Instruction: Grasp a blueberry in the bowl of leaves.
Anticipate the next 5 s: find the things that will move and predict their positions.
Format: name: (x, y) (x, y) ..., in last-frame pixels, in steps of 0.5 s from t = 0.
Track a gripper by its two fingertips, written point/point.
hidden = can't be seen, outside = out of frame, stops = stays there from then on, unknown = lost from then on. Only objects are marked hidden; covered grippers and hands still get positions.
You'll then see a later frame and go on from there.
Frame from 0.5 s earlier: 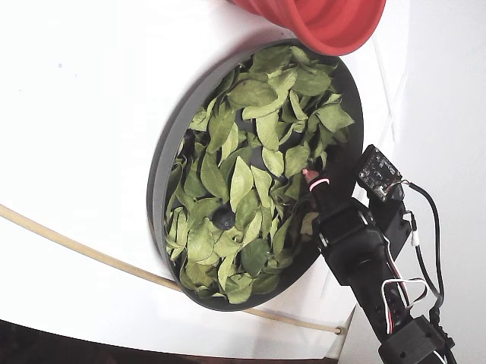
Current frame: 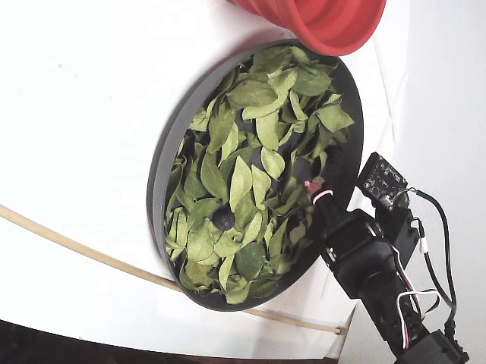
gripper: (325, 203)/(320, 194) (328, 202)/(324, 192) (339, 192)/(336, 181) (337, 185)/(334, 173) (336, 179)/(334, 165) (345, 172)/(344, 159) (338, 171)/(336, 158) (338, 169)/(336, 155) (330, 171)/(329, 158) (333, 169)/(332, 160) (337, 167)/(336, 161)

